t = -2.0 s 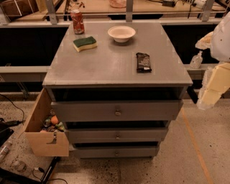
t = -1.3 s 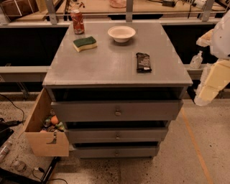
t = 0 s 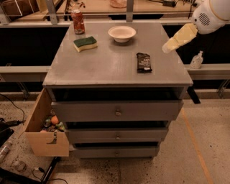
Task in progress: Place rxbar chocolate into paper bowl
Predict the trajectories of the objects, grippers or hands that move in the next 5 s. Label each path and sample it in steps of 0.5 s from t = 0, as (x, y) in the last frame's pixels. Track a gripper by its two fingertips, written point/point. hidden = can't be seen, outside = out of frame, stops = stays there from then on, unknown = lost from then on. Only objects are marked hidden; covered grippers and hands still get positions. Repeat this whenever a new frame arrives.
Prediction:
robot gripper with yellow fingers: (165, 50)/(194, 22) (156, 49)/(191, 31) (154, 49)/(192, 38) (139, 54)/(178, 46) (126, 59)/(165, 50) (123, 62)/(162, 51) (129, 66)/(167, 54) (130, 66)/(165, 58) (133, 65)/(160, 60) (137, 64)/(154, 60) (139, 64)/(152, 60)

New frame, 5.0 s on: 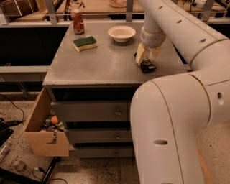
black rxbar chocolate bar: (145, 62) (146, 54) (145, 32) (137, 19) (128, 13) (127, 17) (126, 20) (122, 25) (120, 28) (123, 27) (123, 28)
robot gripper with yellow fingers: (139, 64)/(152, 60) (139, 55)/(153, 52) (138, 33)/(152, 30) (131, 21)/(144, 18) (122, 14)/(135, 12) (121, 17)/(133, 15) (119, 20)/(132, 18) (116, 24)/(128, 23) (114, 28)/(126, 26) (117, 27)/(129, 26) (118, 27)/(129, 26)

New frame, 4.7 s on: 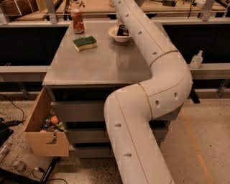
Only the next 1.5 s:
black rxbar chocolate bar: (124, 27) (123, 28) (123, 30) (124, 32)
robot gripper with yellow fingers: (118, 27)/(130, 25) (118, 27)/(129, 26) (116, 28)/(131, 27) (113, 29)/(134, 27)

